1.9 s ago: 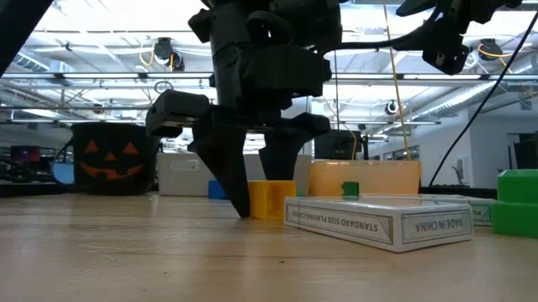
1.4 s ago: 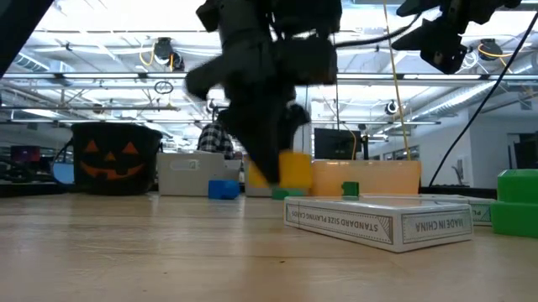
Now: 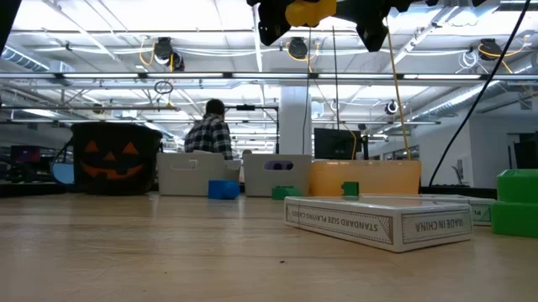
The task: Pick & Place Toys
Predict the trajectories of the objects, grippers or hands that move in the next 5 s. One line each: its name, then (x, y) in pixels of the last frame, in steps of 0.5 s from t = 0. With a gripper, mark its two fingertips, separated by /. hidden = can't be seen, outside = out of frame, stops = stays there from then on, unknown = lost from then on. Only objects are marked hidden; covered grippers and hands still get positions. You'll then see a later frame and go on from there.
yellow toy block: (311, 10) (312, 11) (314, 13) (317, 14) (327, 19) (340, 44) (351, 94) (359, 118) (367, 143) (371, 161) hidden
robot's left gripper: (315, 22)/(315, 4) (313, 26)/(315, 8) (317, 23)/(318, 5) (318, 26)/outside (295, 17)/outside outside outside outside outside outside outside
robot's right gripper: outside/(321, 8) outside/(319, 13) outside/(317, 16) (319, 1)/(318, 16) (332, 8)/(331, 23) (343, 42)/(345, 52) (344, 87)/(348, 92) (355, 134)/(360, 136) (368, 145)/(372, 146) (365, 150)/(367, 150) (369, 174)/(371, 173)

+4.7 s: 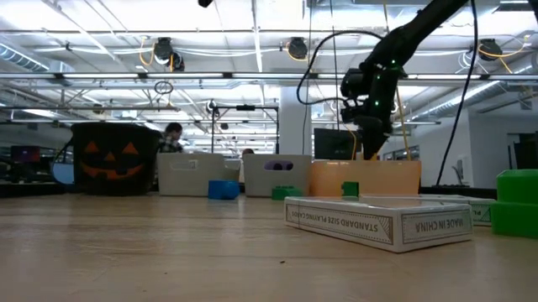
robot's right gripper: (369, 161)/(371, 161) (368, 177)/(370, 177) (365, 177)/(368, 177) (362, 169)/(367, 168) (360, 158)/(363, 156) (333, 104)/(339, 108) (305, 13)/(309, 29) outside/(276, 8) outside (463, 28)/(449, 53) outside

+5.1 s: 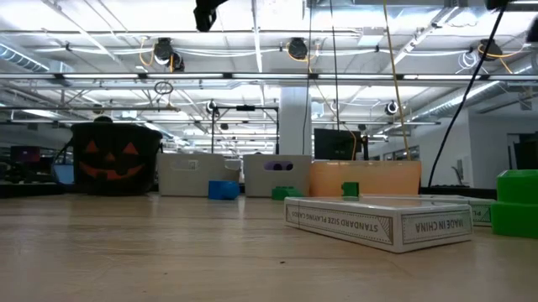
red toy block: hidden hidden hidden hidden (528, 143) (433, 68) (373, 52) (357, 84) (359, 125) (359, 146) (362, 161)
robot's left gripper: outside outside outside outside outside outside outside outside stops
robot's right gripper: outside outside outside outside outside (416, 64)/(420, 81) (353, 40)/(357, 51) (344, 89)/(350, 94) (351, 134)/(358, 136) (360, 154)/(368, 154) (358, 167)/(367, 168)

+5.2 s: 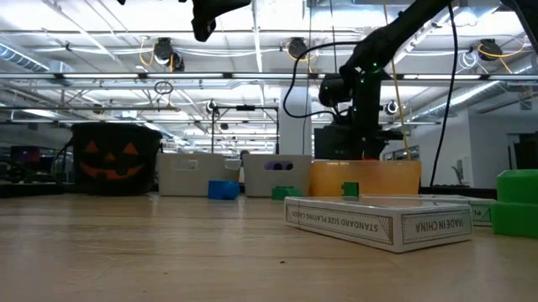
robot's left gripper: (250, 2)/outside (250, 5)/outside (250, 8)/outside (250, 8)/outside (250, 8)/outside (250, 5)/outside (243, 20)/outside (236, 28)/outside stops
robot's right gripper: (360, 172)/(369, 172) (367, 183)/(376, 183) (366, 187)/(375, 188) (365, 190)/(375, 190) (357, 182)/(370, 184) (343, 130)/(355, 136) (306, 33)/(312, 50) (371, 53)/(368, 68) (480, 70)/(453, 88) outside outside

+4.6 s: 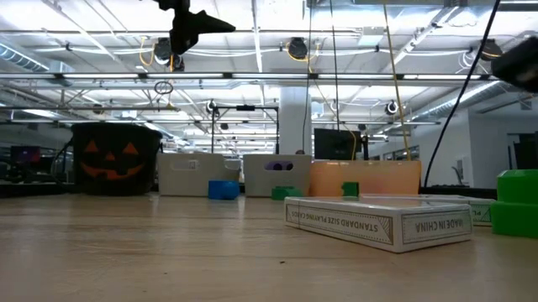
large green toy block: (524, 204) (524, 204) (524, 204) (524, 204) (522, 204) (501, 204) (484, 205) stops
white playing card box: (430, 210) (430, 210) (430, 210) (430, 210) (428, 210) (414, 210) (403, 210) stops
robot's right gripper: outside outside outside outside outside outside outside outside outside outside/(536, 185) outside/(534, 186)

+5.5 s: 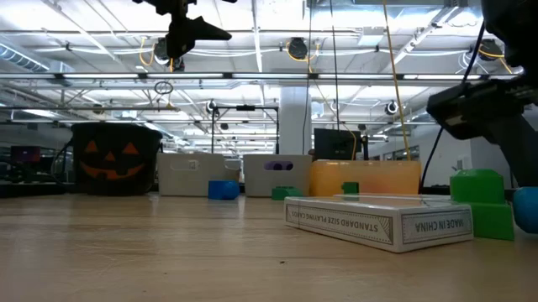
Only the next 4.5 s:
light blue toy block: (535, 210) (530, 215) (520, 214) hidden (510, 50) (445, 70) (379, 90) (354, 128) hidden hidden
robot's left gripper: (231, 38)/(236, 2) (230, 39)/(235, 4) (230, 40)/(235, 4) (230, 40)/(235, 4) (231, 38)/(236, 2) (234, 34)/outside (237, 29)/outside (238, 28)/outside (239, 36)/(244, 2) (239, 40)/(245, 8)
robot's right gripper: outside/(534, 201) outside outside outside (495, 70)/(495, 70) (358, 52)/(358, 52) (353, 88)/(353, 88) (374, 133)/(374, 133) (371, 170)/(371, 170) (368, 183)/(368, 183)

